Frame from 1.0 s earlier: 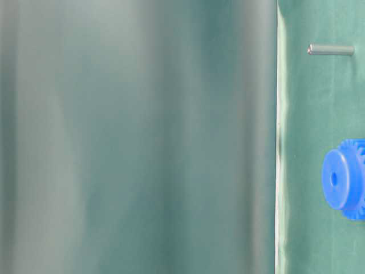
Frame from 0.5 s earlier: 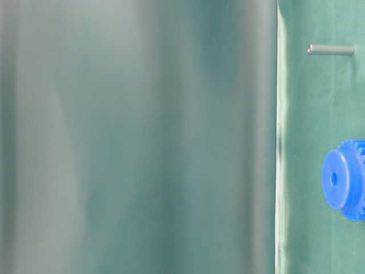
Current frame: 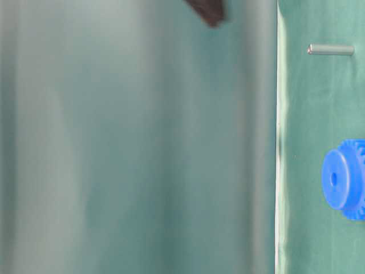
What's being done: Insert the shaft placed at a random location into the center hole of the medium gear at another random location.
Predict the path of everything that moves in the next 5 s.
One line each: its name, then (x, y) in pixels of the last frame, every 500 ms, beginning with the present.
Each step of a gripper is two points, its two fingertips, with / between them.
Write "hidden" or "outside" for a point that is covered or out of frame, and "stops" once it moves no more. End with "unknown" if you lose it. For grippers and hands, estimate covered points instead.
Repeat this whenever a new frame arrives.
metal shaft: (331, 50) (331, 50) (330, 50) (330, 50) (285, 58) (267, 59) (269, 104) (273, 170) (284, 178) (318, 179) (340, 179)
black gripper: (221, 20)/(213, 26) (305, 47)/(287, 46) (311, 52)/(299, 50) (316, 56)/(311, 55) (268, 64)/(265, 63) (251, 66)/(248, 64) (253, 112)/(250, 109) (253, 178)/(252, 175) (264, 186)/(263, 183) (298, 188)/(297, 185) (321, 189)/(320, 186)

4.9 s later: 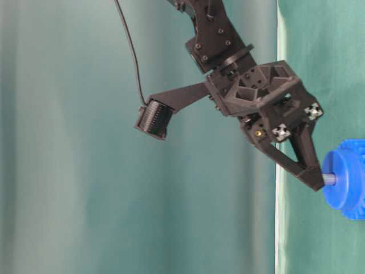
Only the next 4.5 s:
black gripper: (319, 189)/(318, 186) (330, 190)/(328, 186) (303, 192)/(300, 186) (277, 194)/(271, 187) (255, 185)/(250, 177) (242, 138)/(237, 135) (234, 59)/(224, 65) (228, 42)/(219, 50) stops

